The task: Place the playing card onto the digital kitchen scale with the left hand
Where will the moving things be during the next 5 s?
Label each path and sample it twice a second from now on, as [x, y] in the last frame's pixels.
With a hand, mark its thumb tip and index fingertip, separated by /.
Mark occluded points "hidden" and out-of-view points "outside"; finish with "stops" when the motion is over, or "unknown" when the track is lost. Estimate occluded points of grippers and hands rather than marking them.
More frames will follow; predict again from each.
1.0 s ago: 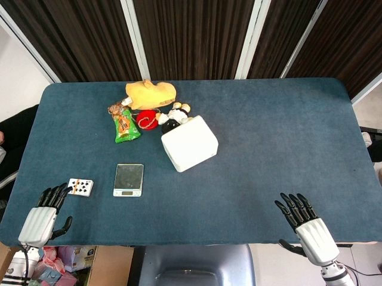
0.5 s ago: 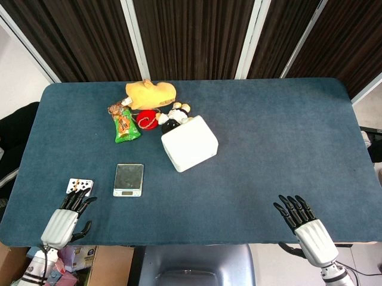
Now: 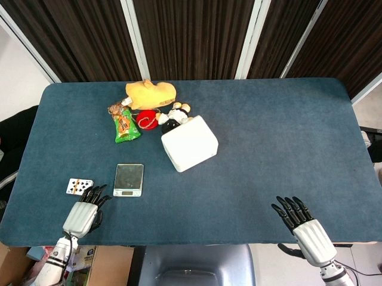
left robot hand: [101, 211]/[111, 197] [104, 208]/[113, 194] [106, 208]/[116, 194] [106, 208]/[116, 194] [107, 208]/[117, 194] [107, 209]/[117, 194] [103, 201]/[110, 178] [82, 203]/[87, 176] [79, 201]/[84, 176] [78, 197]/[83, 178] [77, 194]/[79, 176]

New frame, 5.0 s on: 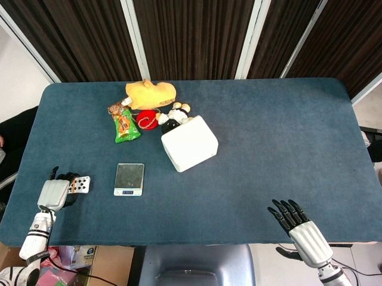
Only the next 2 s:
deck of playing cards: [78, 185] [99, 176] [120, 176] [130, 178] [131, 178]
left robot hand: [77, 194]/[79, 176] [98, 185]/[101, 166] [117, 185]/[122, 166] [125, 187]/[131, 167] [123, 187]/[129, 162]

